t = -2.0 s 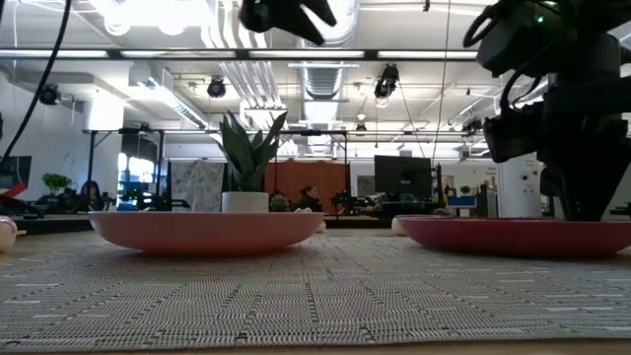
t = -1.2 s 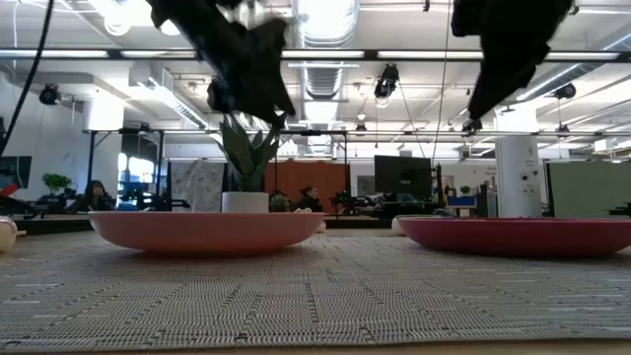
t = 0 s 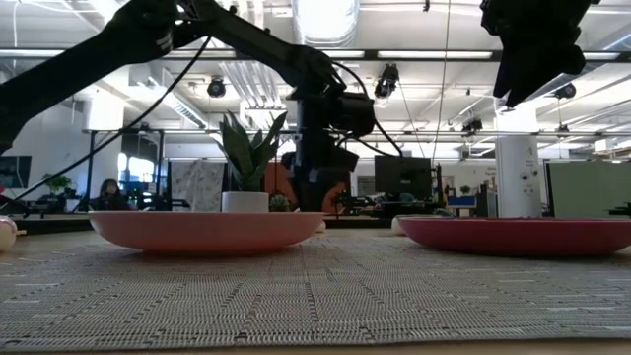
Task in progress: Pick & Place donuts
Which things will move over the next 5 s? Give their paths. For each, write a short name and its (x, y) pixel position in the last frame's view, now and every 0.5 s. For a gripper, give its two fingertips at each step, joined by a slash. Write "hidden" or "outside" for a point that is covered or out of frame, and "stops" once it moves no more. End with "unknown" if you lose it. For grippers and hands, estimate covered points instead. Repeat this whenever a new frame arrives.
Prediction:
small pink-frosted donut: (314, 225) (314, 225) (314, 225) (312, 224) (319, 198) (354, 82) (362, 36) (373, 30) (377, 32) (383, 30) (403, 44)
robot's left gripper: (305, 212)/(311, 217) (313, 211)/(317, 217) (311, 220)/(316, 225) (309, 222)/(312, 226) (311, 209)/(311, 209) (346, 61)/(346, 61) (359, 26)/(359, 26) (366, 20)/(366, 20) (372, 27)/(372, 27) (377, 21)/(377, 21) (378, 19)/(378, 18)
robot's right gripper: (498, 97)/(508, 105) (498, 101)/(509, 109) (498, 101)/(509, 109) (496, 101)/(507, 108) (495, 101)/(505, 107) (445, 58)/(444, 65) (407, 34)/(396, 28) (396, 34)/(377, 25) (390, 27)/(376, 21) (396, 18)/(381, 16) (395, 24)/(393, 24)

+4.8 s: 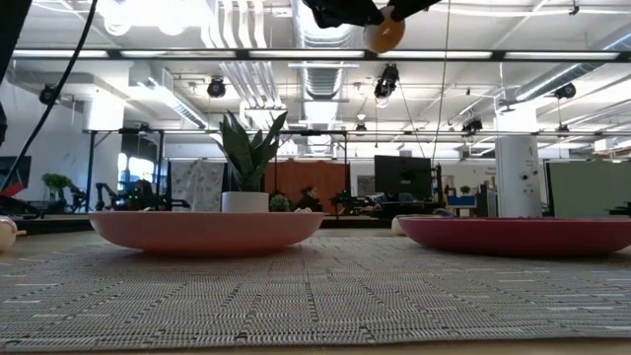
small pink-frosted donut: (385, 30) (431, 66) (494, 148) (504, 179) (514, 211) hidden hidden hidden hidden hidden hidden
large pink-frosted donut: (2, 234) (2, 234) (2, 234) (2, 234) (2, 234) (2, 234) (2, 234) (2, 234) (2, 235) (2, 236) (15, 218)
robot's left gripper: (377, 20)/(377, 20) (358, 46)/(360, 40) (325, 64)/(326, 57) (315, 60)/(315, 52) (299, 38)/(300, 22) (251, 43)/(252, 21) (139, 122)/(147, 105) outside outside outside outside
robot's right gripper: (395, 20)/(388, 20) (433, 56)/(433, 56) (497, 135)/(496, 135) (512, 193)/(511, 193) (511, 205)/(510, 205) (548, 229)/(520, 224) (513, 151)/(478, 149) (510, 146)/(481, 146) (505, 155)/(475, 151) (508, 151)/(478, 147) (495, 148)/(471, 145)

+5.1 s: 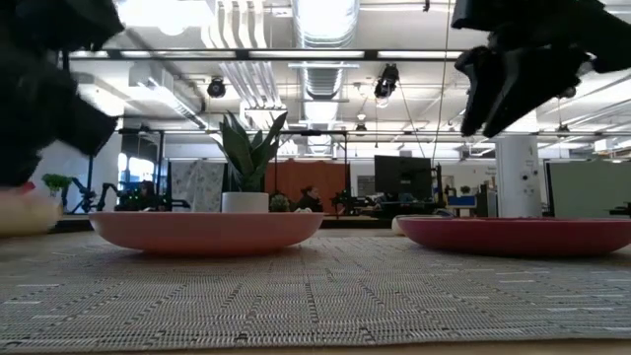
large pink-frosted donut: (18, 213) (168, 163) (166, 219) (181, 222) stops
dark-frosted donut: (418, 226) (418, 226) (418, 226) (418, 226) (418, 226) (395, 191) (373, 156) (275, 143) (218, 172) (223, 199) (225, 202)
robot's left gripper: outside (161, 157)/(161, 157) (155, 218)/(158, 215) (157, 170)/(168, 157) (181, 116)/(193, 99) (185, 105)/(195, 88) (151, 129)/(161, 119) (123, 122)/(135, 114) (114, 122)/(127, 114) (121, 121)/(133, 112) (179, 133)/(187, 120)
robot's right gripper: (486, 138)/(466, 135) (453, 132)/(445, 128) (443, 127)/(444, 127) (435, 156)/(449, 158) (425, 212)/(439, 213) (421, 232)/(433, 235) (374, 165)/(374, 165) (280, 148)/(281, 149) (221, 174)/(224, 178) (225, 189)/(238, 199) (231, 170)/(244, 182)

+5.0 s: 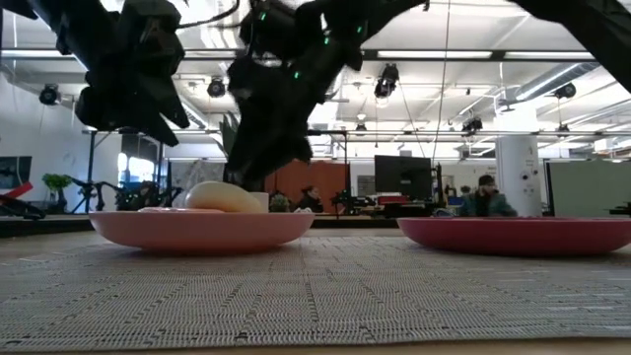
large pink-frosted donut: (181, 222) (181, 222) (181, 222) (181, 222) (181, 222) (181, 222) (181, 222) (179, 222) (173, 222) stops
dark-frosted donut: (225, 202) (225, 202) (225, 202) (225, 202) (225, 202) (225, 202) (225, 202) (218, 203) (207, 204) stops
white-frosted donut with drizzle: hidden hidden hidden hidden hidden hidden (255, 173) (252, 180) (239, 200) (230, 201) (230, 203)
light pink plate: (201, 231) (201, 231) (201, 231) (201, 231) (201, 231) (201, 231) (201, 231) (199, 230) (191, 230) stops
robot's left gripper: (179, 133)/(187, 120) (172, 131)/(181, 123) (209, 156)/(208, 159) (232, 196)/(229, 201) (229, 221)/(224, 229) (234, 221)/(234, 221) (255, 131)/(255, 131) (237, 183)/(237, 183) (226, 186)/(220, 190) (230, 122)/(212, 131) (215, 21)/(220, 9)
robot's right gripper: (231, 170)/(244, 182) (256, 169)/(273, 181) (317, 106)/(327, 114) (368, 89)/(381, 97) (381, 98)/(396, 107) (381, 96)/(396, 104) (392, 73)/(404, 83) (400, 84)/(409, 94) (399, 90)/(408, 99) (399, 83)/(405, 95) (420, 37)/(421, 52)

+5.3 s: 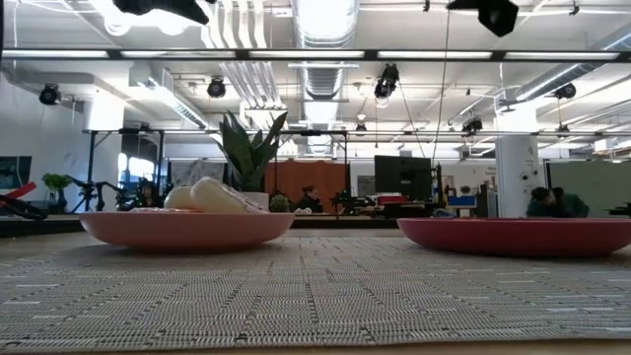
robot's left gripper: (208, 13)/outside (234, 21)/outside (177, 62)/(170, 42) (162, 149)/(158, 134) (159, 93)/(151, 75) (160, 93)/(149, 85) (162, 102)/(152, 92) stops
robot's right gripper: outside/(446, 11) outside outside/(520, 11) (516, 71)/(504, 94) (513, 108)/(503, 129) (512, 109)/(502, 129) (512, 109)/(502, 130) (515, 103)/(503, 123) (526, 64)/(506, 77) (527, 77)/(506, 88) (527, 77)/(506, 88)

